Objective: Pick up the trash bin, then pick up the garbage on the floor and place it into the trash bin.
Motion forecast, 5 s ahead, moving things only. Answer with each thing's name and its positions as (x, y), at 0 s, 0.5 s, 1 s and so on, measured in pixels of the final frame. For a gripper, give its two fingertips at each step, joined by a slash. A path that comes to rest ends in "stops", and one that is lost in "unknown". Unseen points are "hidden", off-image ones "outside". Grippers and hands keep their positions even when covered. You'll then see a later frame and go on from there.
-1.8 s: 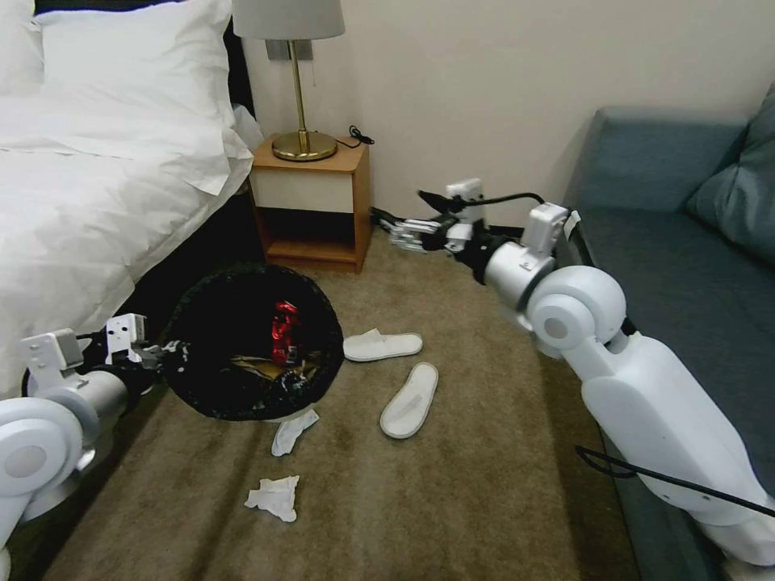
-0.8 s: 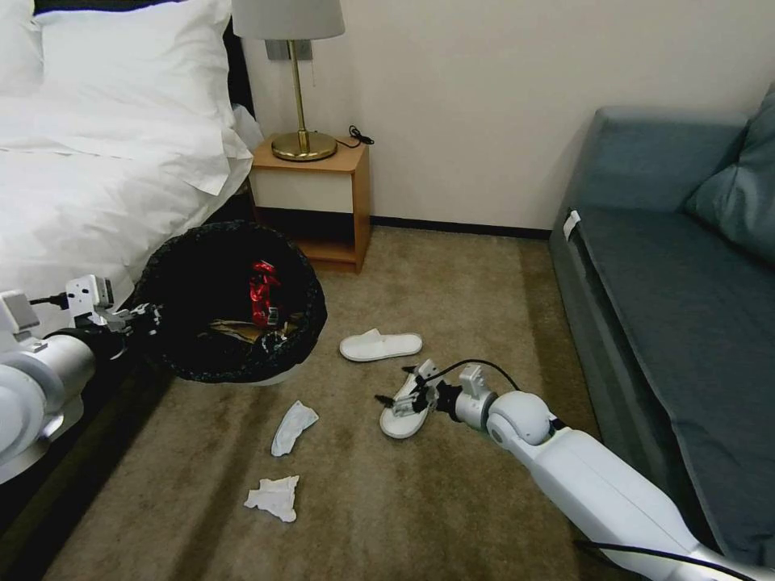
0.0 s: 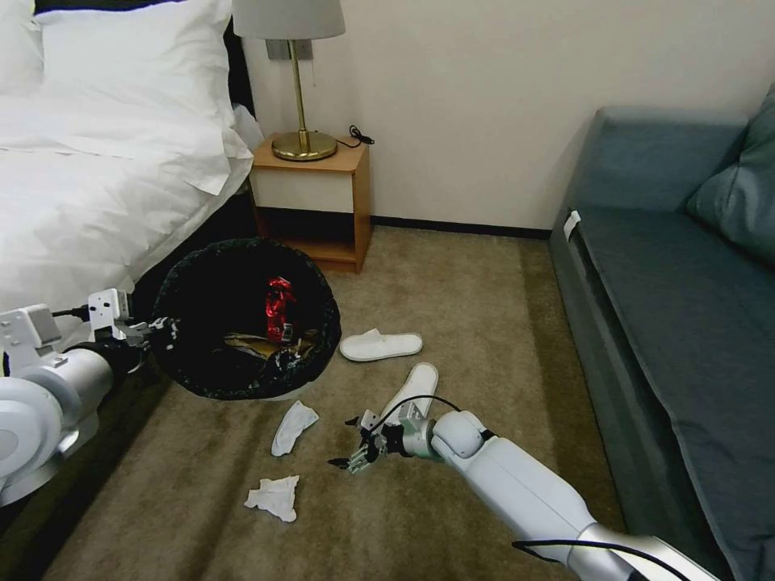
robot's right gripper: (348, 423)/(331, 461) (336, 433)/(322, 472) (320, 441)/(306, 482) (300, 453)/(288, 497) (297, 465)/(286, 509) (317, 479)/(306, 522) (318, 467)/(306, 509) (317, 461)/(302, 501) (304, 458)/(282, 493) (310, 461)/(281, 474) (313, 473)/(283, 487)

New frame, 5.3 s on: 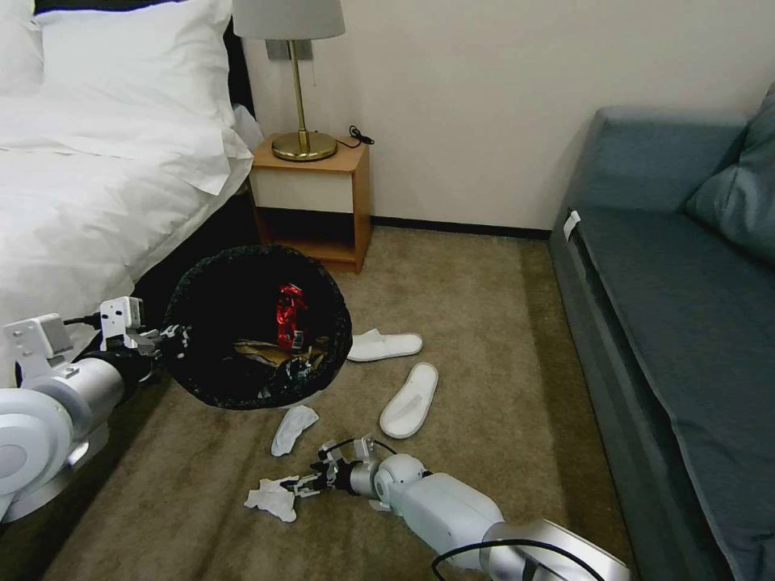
trash bin with black liner: (257, 327) (256, 328) (245, 321) (234, 314) (223, 306) (230, 317) (235, 320) (237, 320) (241, 322) (240, 321) (238, 314)
crumpled white tissue: (274, 497) (274, 497) (274, 497) (274, 497) (274, 497) (274, 498) (274, 505) (280, 510) (322, 494) (367, 485) (377, 483)
pale blue face mask: (293, 428) (293, 428) (293, 428) (293, 428) (293, 428) (293, 429) (294, 434) (300, 437) (348, 427) (399, 424) (409, 424)
robot's left gripper: (195, 324)/(196, 323) (194, 324)/(195, 324) (187, 319)/(188, 318) (166, 308)/(167, 307) (160, 310)/(161, 309) (165, 318)/(167, 317) (171, 320)/(172, 319) (174, 319)/(176, 319) (177, 321)/(179, 321) (177, 320)/(179, 320) (173, 311)/(175, 311)
robot's right gripper: (313, 467)/(283, 484) (311, 447)/(282, 473) (342, 380)/(312, 408) (416, 374)/(383, 398) (505, 344)/(459, 358) (536, 354)/(485, 361) (544, 353)/(492, 361) (542, 357)/(490, 366) (536, 362)/(486, 370) (522, 366)/(474, 376) (459, 383)/(420, 394)

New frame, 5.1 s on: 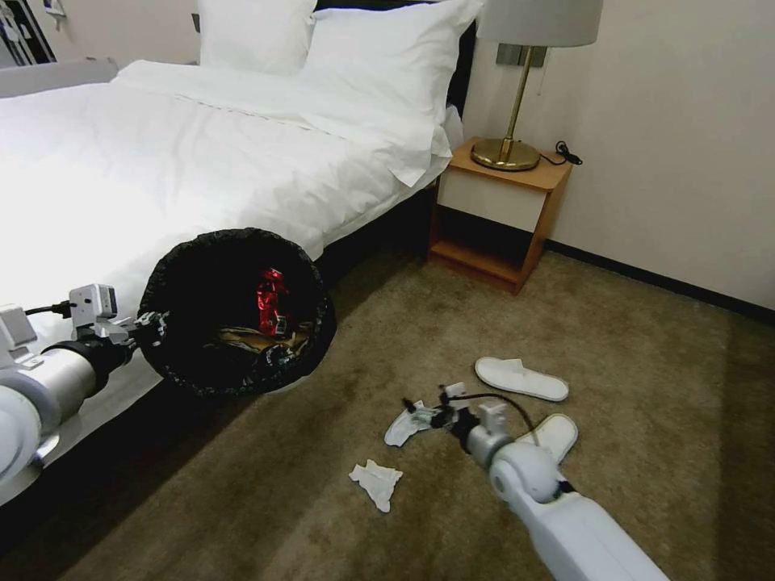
crumpled white tissue: (377, 483) (377, 483) (377, 483) (374, 484) (374, 485) (377, 485) (377, 484) (376, 483) (374, 483) (376, 475) (384, 455)
robot's right gripper: (443, 388)/(406, 400) (395, 423)/(363, 439) (390, 451)/(359, 466) (376, 465)/(345, 482) (381, 478)/(349, 496) (383, 471)/(352, 493) (386, 458)/(357, 486) (380, 459)/(356, 492) (384, 468)/(359, 500) (376, 476)/(360, 495) (372, 481)/(370, 483)

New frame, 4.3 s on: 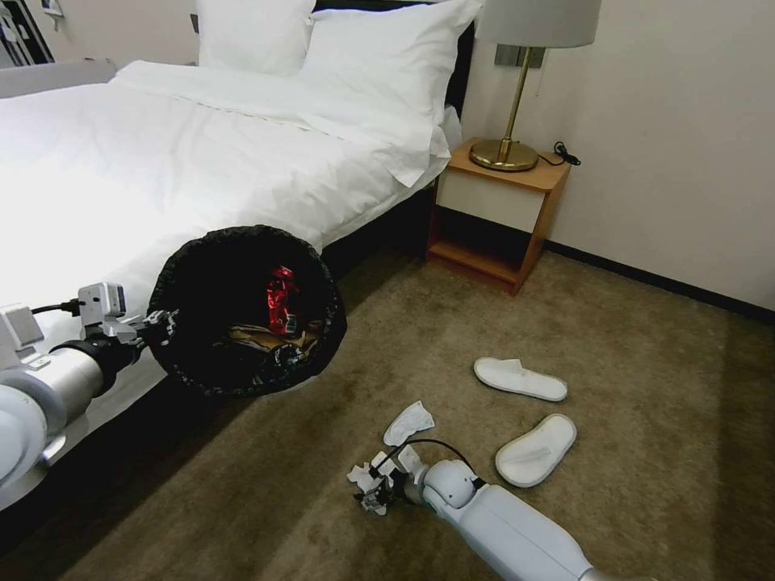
trash bin with black liner: (247, 311) (248, 311) (249, 310) (258, 317) (273, 328) (287, 340) (295, 343) (300, 346) (301, 347) (295, 345) (289, 344)
crumpled white tissue: (373, 483) (381, 463) (389, 444) (390, 388) (386, 308) (381, 228) (340, 287) (316, 341) (307, 375) (321, 378) (316, 376)
robot's left gripper: (182, 308)/(183, 307) (183, 307)/(184, 307) (183, 306)/(184, 306) (187, 306)/(188, 306) (201, 315)/(202, 315) (225, 327)/(226, 327) (235, 329)/(237, 329) (240, 333)/(242, 332) (241, 333)/(242, 333) (234, 331)/(236, 331) (228, 332)/(229, 332)
robot's right gripper: (379, 474)/(357, 499) (373, 481)/(366, 489) (379, 461)/(378, 461) (417, 383)/(417, 383) (445, 258)/(445, 258) (376, 215)/(376, 215) (313, 287)/(313, 287) (304, 297)/(281, 315) (321, 268)/(272, 305) (327, 220)/(271, 249) (462, 188)/(412, 192)

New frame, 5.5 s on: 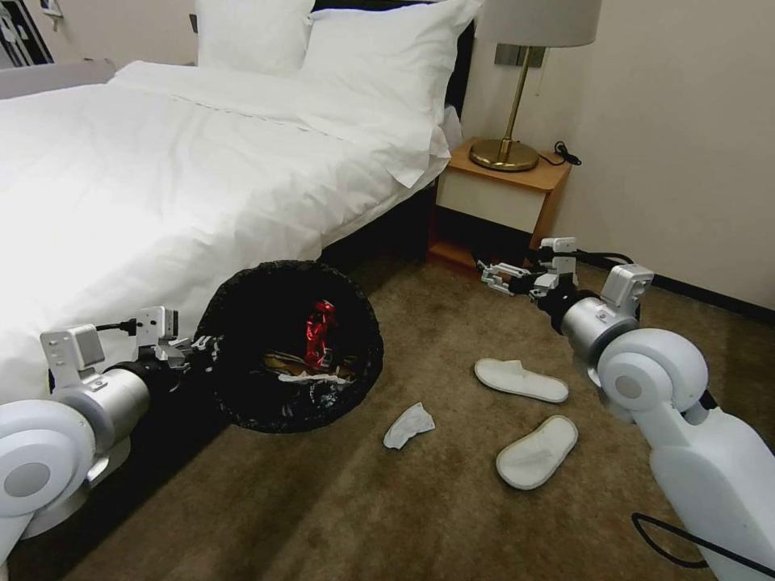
pale blue face mask: (409, 425) (409, 436) (410, 441) (411, 443) (411, 443) (411, 443) (411, 443) (415, 442) (445, 405) (476, 365) (510, 310)
robot's right gripper: (523, 248)/(474, 250) (520, 259)/(471, 263) (504, 290)/(459, 295) (475, 373)/(438, 379) (427, 404)/(392, 413) (429, 432)/(394, 444) (435, 437)/(405, 446) (424, 441)/(412, 444) (423, 431)/(423, 431) (496, 351)/(495, 351) (529, 273)/(528, 273)

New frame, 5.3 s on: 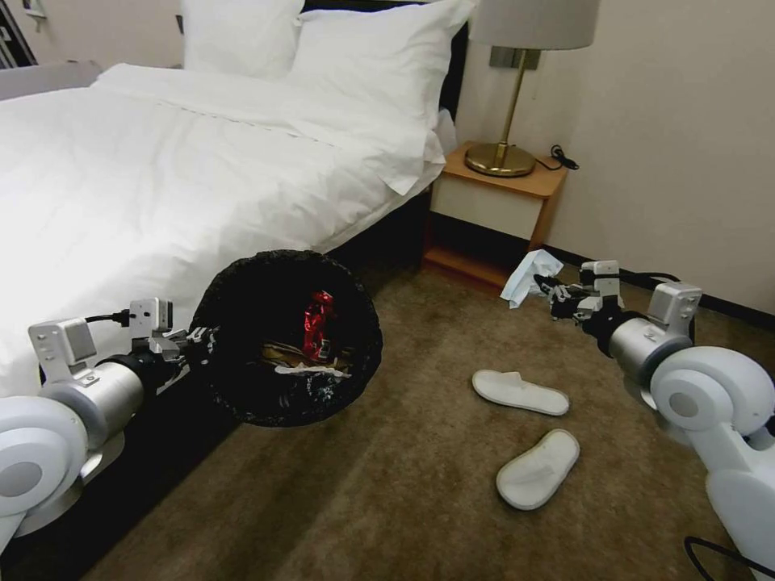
trash bin with black liner: (286, 338) (289, 340) (292, 344) (293, 347) stops
crumpled white tissue: (311, 370) (315, 373) (316, 376) (318, 381) stops
pale blue face mask: (530, 277) (488, 247) (331, 249) (284, 290) (281, 313) (274, 316) (271, 312) (285, 318) (300, 325) (325, 341) (334, 348)
robot's left gripper: (223, 323)/(224, 323) (226, 325)/(227, 325) (229, 327)/(231, 327) (228, 331)/(230, 331) stops
robot's right gripper: (539, 277)/(539, 277) (491, 242)/(491, 242) (336, 242)/(336, 243) (286, 281)/(286, 281) (308, 281)/(285, 307) (320, 260)/(274, 307) (325, 255)/(279, 303) (344, 251)/(307, 308) (354, 274)/(311, 317) (375, 298)/(335, 341) (383, 277)/(341, 322)

